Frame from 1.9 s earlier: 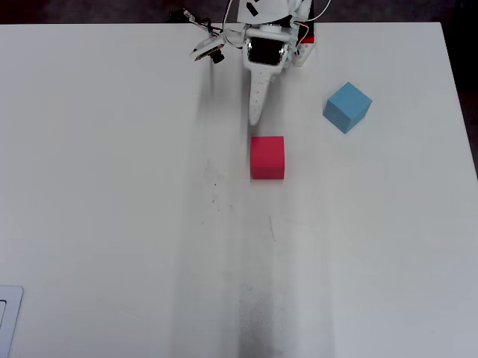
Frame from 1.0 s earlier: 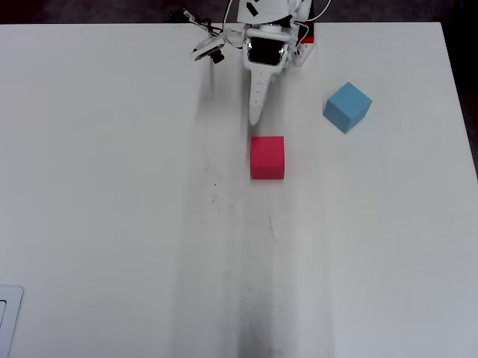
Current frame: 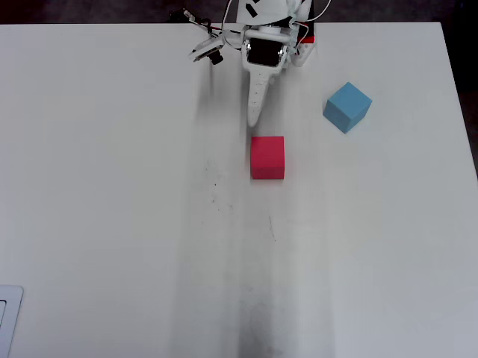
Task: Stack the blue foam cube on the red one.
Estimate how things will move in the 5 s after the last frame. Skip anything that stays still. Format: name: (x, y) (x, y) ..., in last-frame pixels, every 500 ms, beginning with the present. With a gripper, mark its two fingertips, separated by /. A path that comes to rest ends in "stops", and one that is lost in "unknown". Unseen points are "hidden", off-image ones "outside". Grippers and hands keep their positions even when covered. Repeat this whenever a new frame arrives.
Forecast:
blue foam cube: (347, 107) (347, 107) (347, 107) (347, 107) (347, 107) (347, 107) (347, 107) (346, 107) (347, 109) (353, 118) (326, 124)
gripper: (259, 115)/(255, 119) (284, 108)/(283, 115) (312, 104)/(322, 123) (323, 100)/(346, 112) (324, 87)/(349, 96) (326, 96)/(347, 109) (327, 95)/(348, 108) (330, 100)/(346, 109) (331, 102)/(342, 108) (343, 109)/(352, 115) (317, 110)/(323, 119)

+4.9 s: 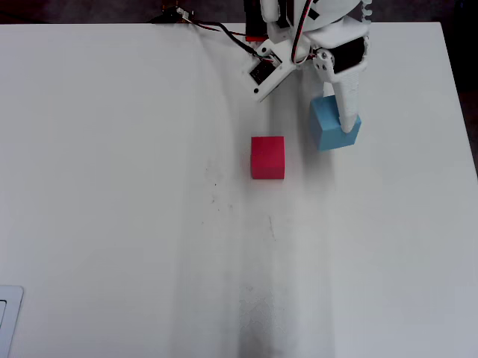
blue foam cube: (335, 122) (291, 130) (274, 135) (264, 140) (261, 142) stops
gripper: (327, 109)/(334, 116) (281, 115)/(284, 125) (263, 120)/(263, 131) (257, 127)/(257, 138) (256, 127)/(256, 141) (258, 122)/(258, 141) (271, 113)/(274, 127) (288, 110)/(291, 115) (301, 114)/(304, 117) (297, 107)/(299, 109) (282, 103)/(282, 105)

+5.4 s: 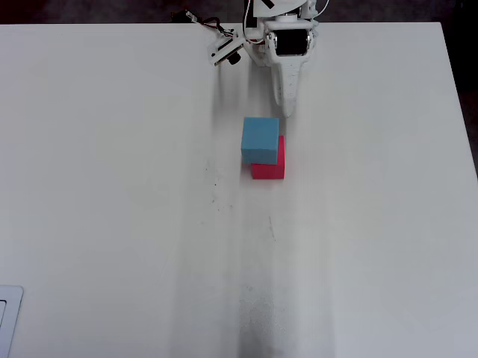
gripper: (281, 104)/(281, 107) (274, 108)/(273, 111) (278, 110)/(278, 113) (284, 109)/(284, 111) (270, 92)/(269, 93) (241, 100)/(238, 102) (249, 109)/(247, 111) (259, 114)/(257, 116) (259, 116)/(257, 118) stops

